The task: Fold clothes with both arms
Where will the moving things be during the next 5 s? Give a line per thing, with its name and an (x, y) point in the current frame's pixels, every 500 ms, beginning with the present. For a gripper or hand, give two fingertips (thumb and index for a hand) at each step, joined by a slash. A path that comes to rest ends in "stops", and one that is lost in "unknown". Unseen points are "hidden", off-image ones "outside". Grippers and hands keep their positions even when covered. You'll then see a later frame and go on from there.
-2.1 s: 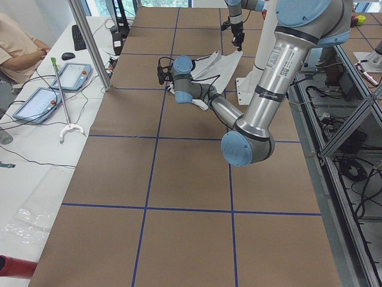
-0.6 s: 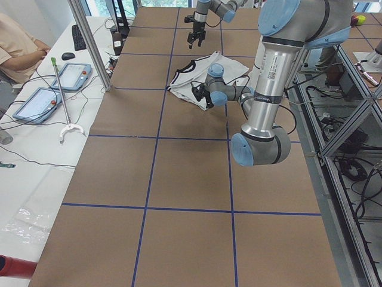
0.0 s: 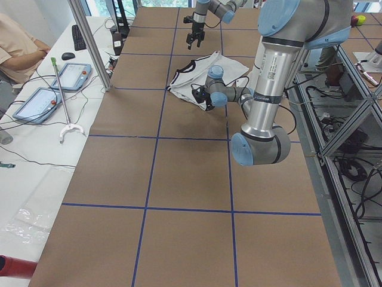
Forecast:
white T-shirt with black trim: (207, 79) (207, 79) (205, 80) (202, 82) (198, 84) (192, 85) (186, 87) (182, 88) stops
robot's left gripper: (207, 110)/(202, 102) (205, 110)/(202, 105) (203, 109)/(202, 107) (197, 109)/(197, 109) (172, 106)/(172, 106) (144, 95)/(144, 94) (138, 94)/(138, 90) (143, 98)/(143, 88) (151, 99)/(151, 89) stops
robot's right gripper: (190, 50)/(198, 48) (190, 50)/(198, 48) (190, 50)/(198, 48) (190, 51)/(198, 49) (189, 51)/(197, 49) (186, 54)/(194, 51) (183, 54)/(191, 53) (183, 61)/(190, 59) (191, 69)/(192, 63) (203, 74)/(200, 66) (214, 76)/(210, 68)

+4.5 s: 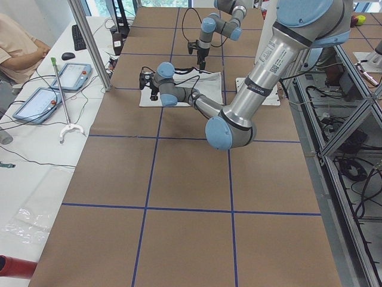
robot's right gripper: (204, 74)/(201, 66) (215, 77)/(210, 68) (218, 79)/(214, 71) (219, 80)/(214, 71) (219, 79)/(214, 70) (217, 75)/(213, 66) (214, 66)/(209, 57) (209, 68)/(206, 59) (206, 77)/(211, 70) (209, 79)/(216, 74) (212, 79)/(219, 74)

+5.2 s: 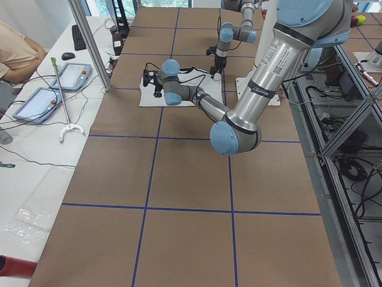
robot's left gripper: (155, 95)/(155, 85) (155, 94)/(155, 85) (155, 94)/(155, 84) (165, 92)/(164, 82) (201, 96)/(198, 87) (222, 103)/(218, 94) (227, 107)/(223, 99) (226, 107)/(222, 100) (224, 107)/(221, 101) (223, 106)/(221, 102) (222, 103)/(221, 103)

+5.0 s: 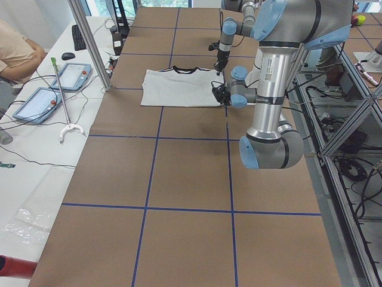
white T-shirt with black trim: (182, 88) (183, 87) (184, 86) (184, 86) (181, 86) (178, 86) (176, 86) stops
robot's left gripper: (222, 103)/(221, 103) (222, 95)/(222, 94) (227, 81)/(226, 80) (208, 77)/(207, 77) (187, 78)/(187, 78) (178, 85)/(178, 85) (172, 89)/(172, 89) (169, 90)/(169, 90) (162, 94)/(162, 93) (149, 100)/(148, 92) (143, 113)/(145, 105)
robot's right gripper: (219, 76)/(220, 75) (219, 75)/(220, 74) (222, 62)/(223, 61) (207, 57)/(208, 56) (191, 57)/(192, 57) (182, 61)/(183, 61) (171, 68)/(173, 67) (167, 69)/(168, 69) (161, 69)/(165, 68) (148, 51)/(154, 46) (153, 34)/(157, 29)

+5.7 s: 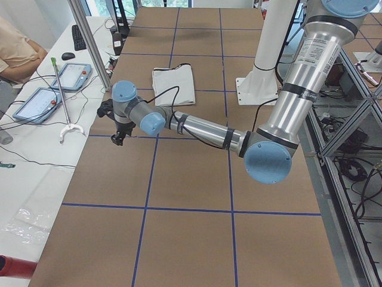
human hand: outside (41, 43)/(46, 48) (39, 39)/(44, 43) (37, 34)/(41, 36) (35, 30)/(39, 30) (33, 30)/(37, 29) (32, 29)/(36, 27) (31, 29)/(34, 26) (38, 35)/(42, 34) (46, 42)/(50, 44) (48, 44)/(53, 47)
robot's left gripper: (122, 142)/(129, 134) (128, 166)/(138, 152) (117, 173)/(132, 157) (121, 174)/(136, 159) (142, 177)/(155, 161) (157, 205)/(168, 186) (149, 199)/(161, 180) (151, 192)/(161, 173) (152, 193)/(163, 174) (151, 190)/(162, 171) (149, 182)/(161, 164)
robot's right gripper: (166, 9)/(166, 4) (175, 4)/outside (177, 4)/outside (180, 6)/(180, 1) (181, 7)/(181, 2) (182, 7)/(181, 2) (182, 7)/(181, 2) (183, 9)/(182, 4) (184, 10)/(183, 5) (181, 8)/(181, 4) (180, 7)/(179, 2)

